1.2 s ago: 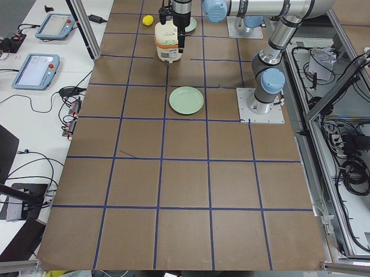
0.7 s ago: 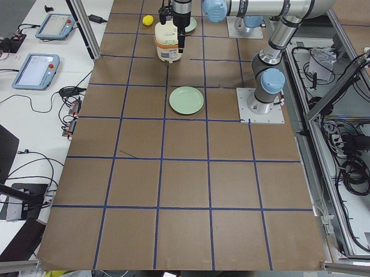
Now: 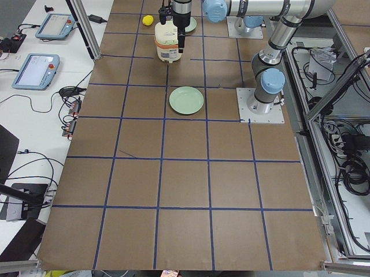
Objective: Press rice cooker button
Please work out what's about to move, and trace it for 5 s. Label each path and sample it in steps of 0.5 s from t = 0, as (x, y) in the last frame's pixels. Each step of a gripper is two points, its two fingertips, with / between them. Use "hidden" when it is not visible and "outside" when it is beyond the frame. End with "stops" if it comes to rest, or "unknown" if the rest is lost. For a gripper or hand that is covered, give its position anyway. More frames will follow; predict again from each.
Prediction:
left gripper: outside outside outside outside outside outside (165, 16)/(166, 16) (165, 18)/(166, 18) (165, 21)/(166, 21) (165, 24)/(166, 24) (165, 26)/(166, 26)

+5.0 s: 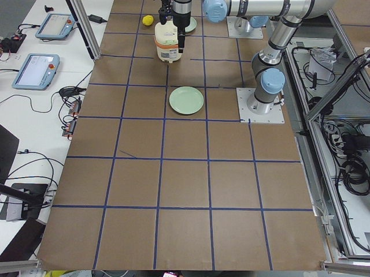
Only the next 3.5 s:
left gripper: (165, 26)/(166, 26) (165, 23)/(166, 23) (165, 20)/(166, 20) (165, 18)/(166, 18) outside outside outside outside

